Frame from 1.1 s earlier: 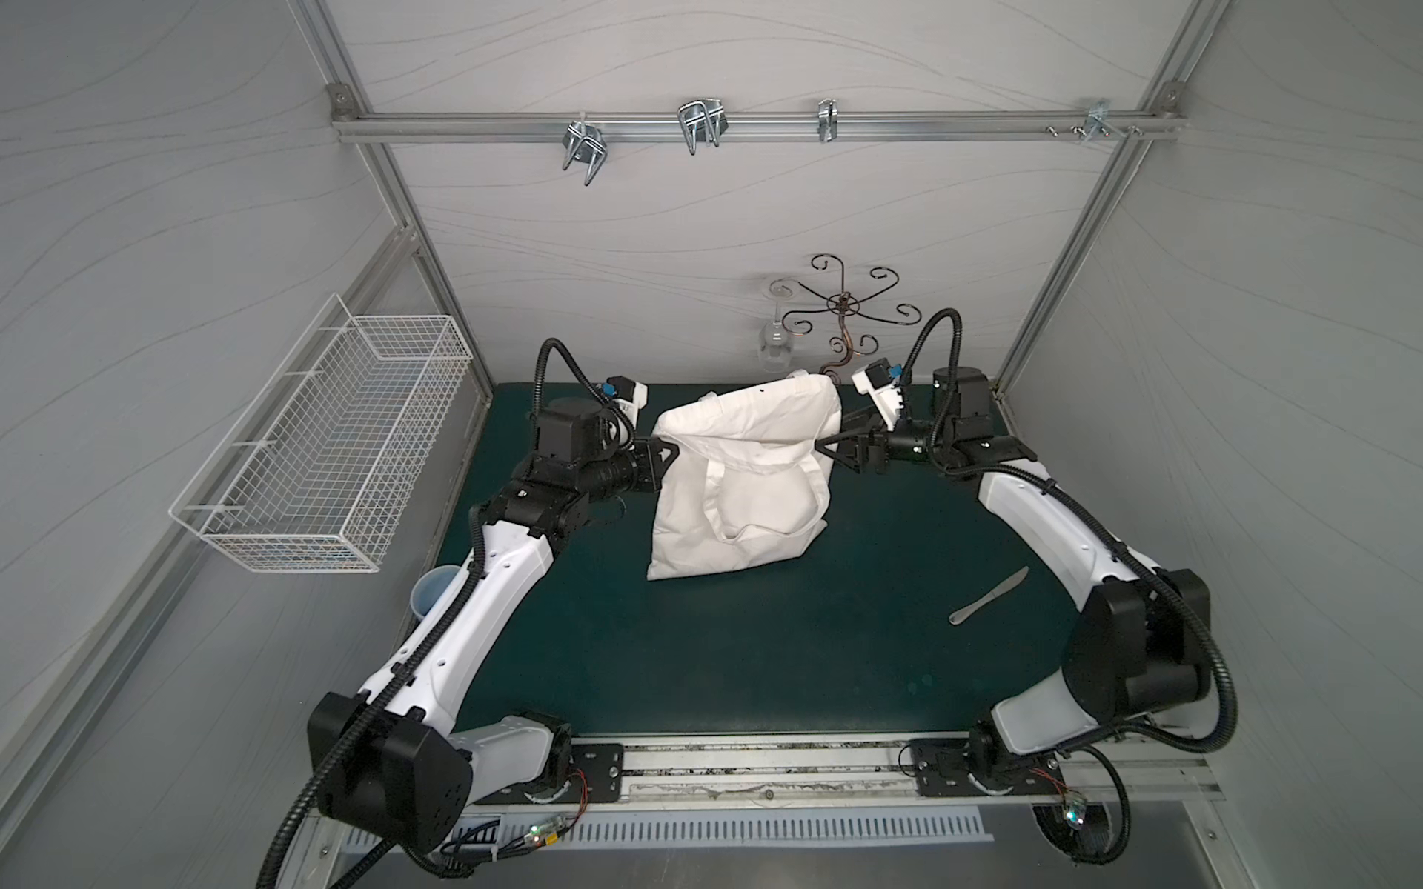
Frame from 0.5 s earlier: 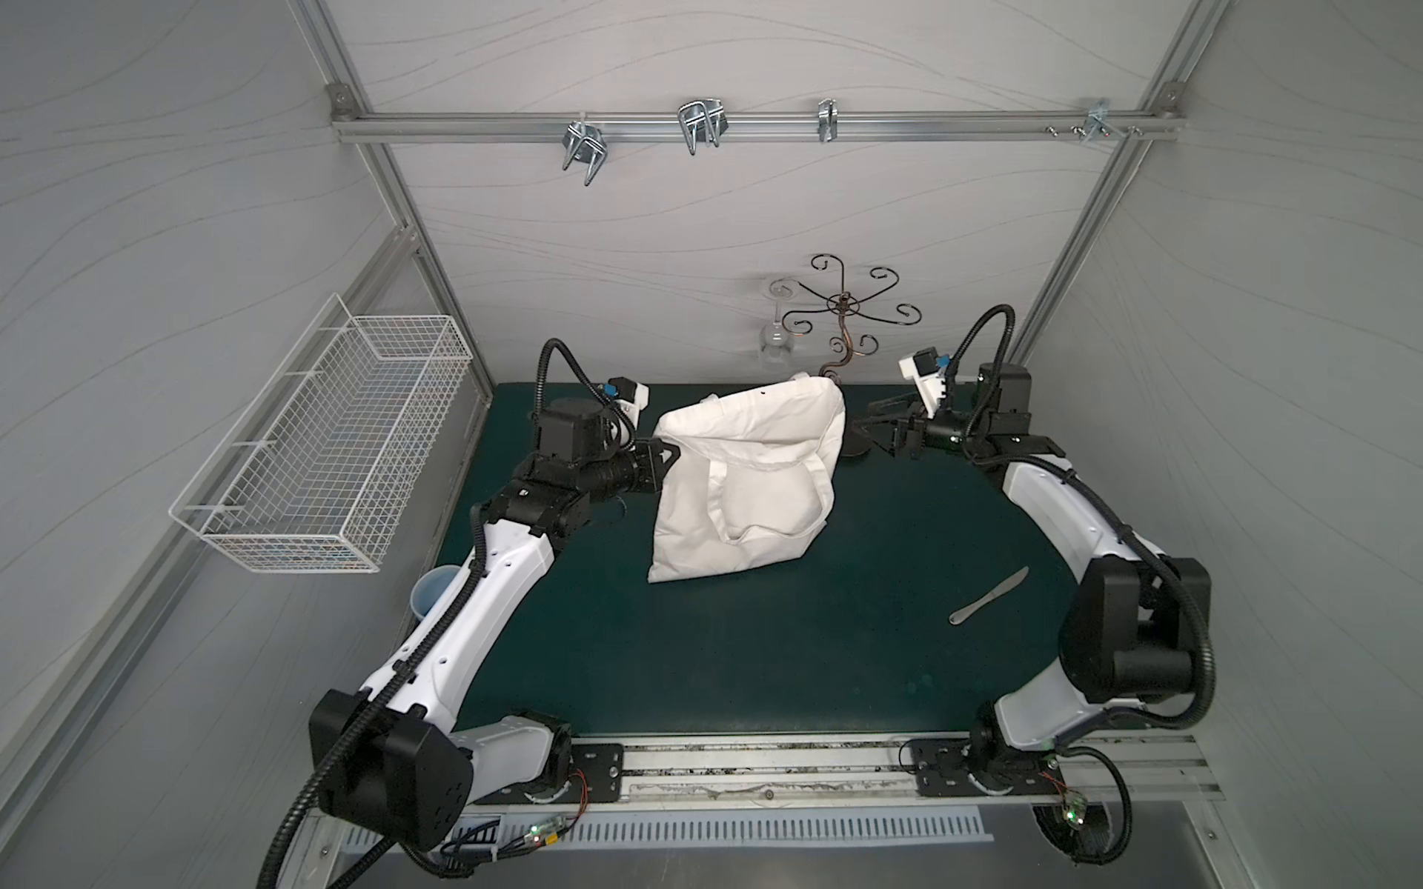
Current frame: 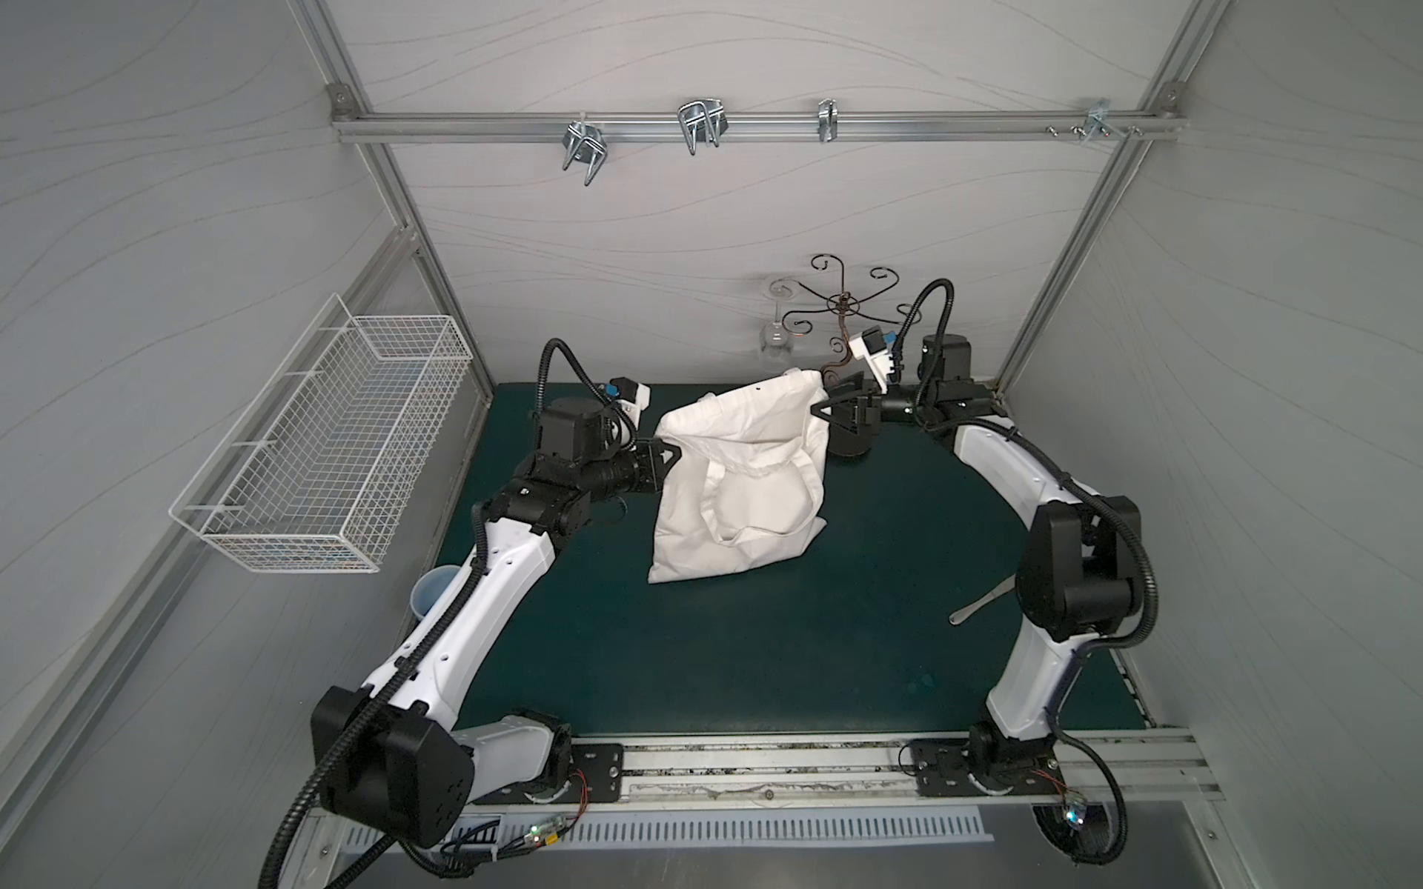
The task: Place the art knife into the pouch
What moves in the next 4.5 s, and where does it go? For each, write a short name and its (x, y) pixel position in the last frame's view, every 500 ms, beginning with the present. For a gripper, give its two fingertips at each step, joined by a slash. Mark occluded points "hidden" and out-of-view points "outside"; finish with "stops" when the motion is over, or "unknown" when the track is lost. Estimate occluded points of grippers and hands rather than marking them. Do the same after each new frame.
white canvas tote bag: (738, 476) (743, 473) (769, 478) (762, 493) (754, 492) stops
left gripper: (680, 449)/(680, 453) (676, 447)/(676, 451) (658, 438)/(658, 442) (652, 459)/(652, 467) (635, 484)/(635, 497) (618, 509)/(618, 527) stops
right gripper: (809, 407)/(809, 411) (809, 407)/(809, 411) (878, 431)/(878, 436) (879, 448)/(881, 458) (893, 467)/(896, 486) (907, 487)/(912, 513) (907, 509)/(907, 531) (896, 509)/(897, 530) stops

